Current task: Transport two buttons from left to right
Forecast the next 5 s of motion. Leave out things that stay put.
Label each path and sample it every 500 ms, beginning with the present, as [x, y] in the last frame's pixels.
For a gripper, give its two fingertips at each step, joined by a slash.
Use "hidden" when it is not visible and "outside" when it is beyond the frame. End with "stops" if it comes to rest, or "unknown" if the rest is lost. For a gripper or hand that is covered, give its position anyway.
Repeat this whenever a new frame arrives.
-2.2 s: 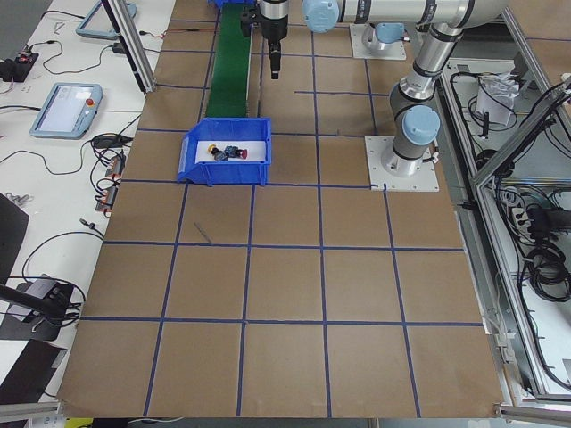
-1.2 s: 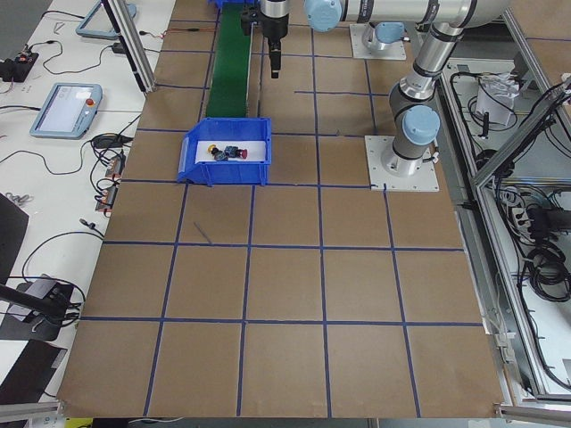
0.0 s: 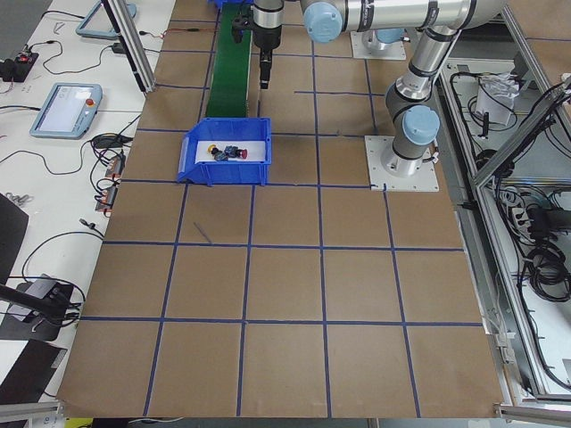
red push button: [236, 152] [236, 152] [236, 152] [236, 152] [236, 152] [236, 152] [236, 152] [236, 152] [236, 152] [236, 152] [237, 136]
robot's left gripper: [265, 88]/[266, 70] [242, 118]/[243, 99] [230, 137]/[230, 118] [231, 143]/[231, 127] [230, 148]/[230, 133] [231, 152]/[231, 136] [234, 155]/[234, 141] [236, 157]/[236, 144] [237, 159]/[237, 146] [236, 156]/[236, 148] [233, 146]/[233, 138]

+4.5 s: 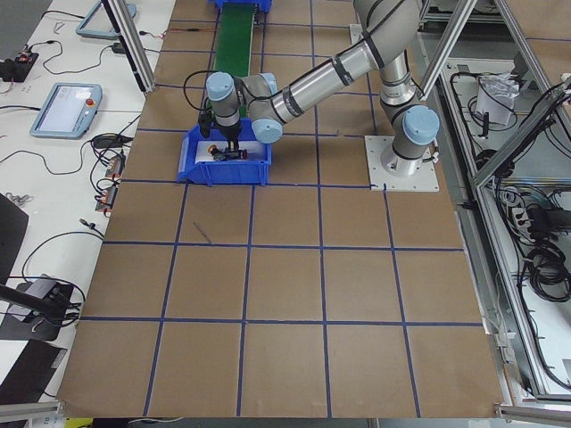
red push button: [236, 152] [237, 135] [238, 117] [237, 105] [232, 97] [228, 93] [226, 92] [227, 90] [230, 88] [230, 86] [231, 83]
robot's left gripper: [236, 156]/[235, 148] [233, 144]/[233, 136] [239, 124]/[238, 116] [241, 101]/[241, 94] [233, 97]/[233, 90] [228, 95]/[228, 88] [226, 95]/[226, 88] [223, 97]/[224, 88] [222, 99]/[224, 84] [215, 109]/[218, 92] [212, 129]/[217, 111]
robot's right gripper: outside outside outside outside outside outside outside outside [253, 1]/outside [245, 11]/outside [242, 16]/[242, 5]

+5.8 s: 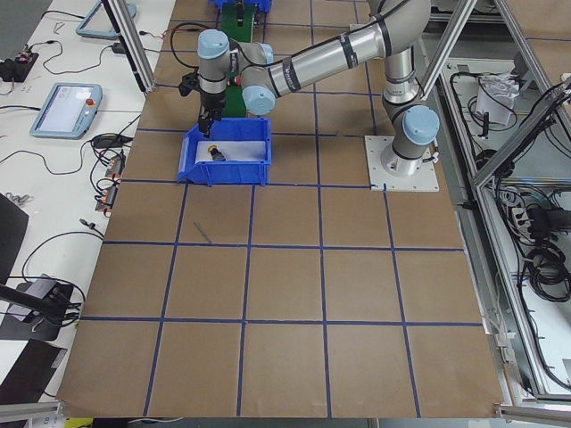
red push button: [231, 79] [231, 77] [231, 75] [231, 72] [232, 70] [232, 68] [232, 66] [232, 64] [232, 62] [232, 61] hidden
yellow push button: [217, 153] [217, 153] [217, 153] [217, 153] [217, 153] [217, 153] [217, 153] [218, 154] [216, 153] [215, 145] [216, 131]
robot's left gripper: [207, 137]/[219, 122] [204, 140]/[222, 128] [204, 151]/[222, 142] [215, 156]/[230, 147] [215, 158]/[229, 149] [214, 159]/[228, 150] [215, 161]/[229, 152] [216, 161]/[229, 153] [215, 159]/[223, 154] [212, 150]/[220, 145] [219, 135]/[227, 130]

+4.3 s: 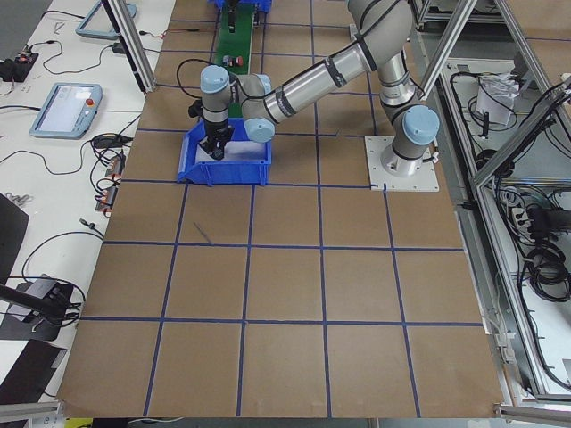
yellow push button: [214, 152] [215, 138] [217, 124] [218, 112] [219, 101] [220, 91] [222, 94] [224, 97] [226, 98] [226, 95] [227, 92]
robot's left gripper: [213, 156]/[221, 151] [216, 140]/[224, 136] [219, 130]/[226, 125] [221, 115]/[225, 109] [225, 102]/[227, 95] [224, 97]/[225, 90] [226, 97]/[227, 90] [228, 99]/[228, 90] [224, 100]/[226, 85] [222, 104]/[226, 88] [230, 97]/[232, 80]
robot's right gripper: [232, 33]/[234, 22] [232, 33]/[234, 22] [232, 35]/[234, 23] [231, 35]/[233, 24] [231, 37]/[233, 25] [230, 38]/[232, 26] [228, 37]/[230, 25] [228, 40]/[229, 29] [223, 42]/[225, 30] [223, 46]/[225, 35] [227, 46]/[228, 40]

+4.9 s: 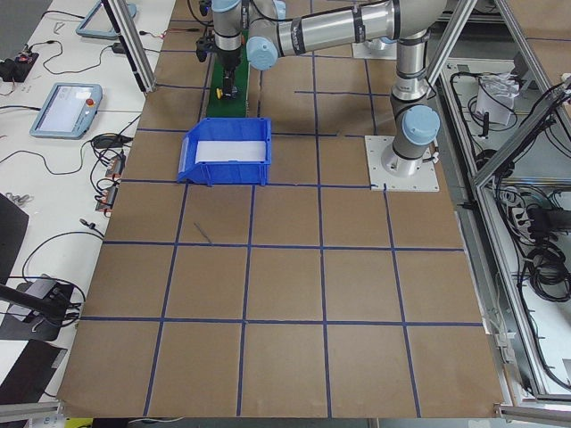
yellow push button: [227, 93] [227, 90] [227, 88] [228, 85] [228, 83] [228, 80] [229, 78] [229, 76] [229, 73] stops
robot's left gripper: [229, 99]/[232, 82] [241, 80]/[243, 62] [249, 79]/[251, 61] [258, 84]/[258, 66] [259, 80]/[260, 62] [270, 79]/[270, 60] stops
robot's right gripper: [227, 47]/[228, 40] [227, 36]/[227, 30] [225, 10]/[225, 5] outside outside outside outside outside outside outside outside

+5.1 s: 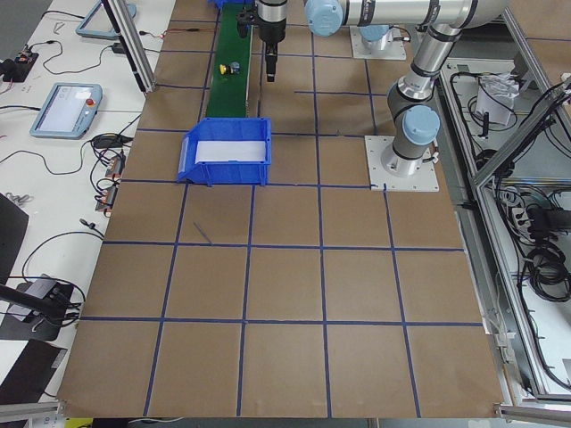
yellow push button: [229, 69] [230, 66] [230, 63] [230, 62] [230, 60] [231, 57] [231, 55] [231, 53] [232, 51] stops
robot's right gripper: outside outside [217, 7]/outside [228, 20]/[230, 9] [238, 27]/[240, 16] [236, 33]/[239, 21] [236, 36]/[238, 24] [235, 37]/[238, 25] [235, 38]/[237, 25] [235, 41]/[236, 29] [234, 43]/[235, 31]

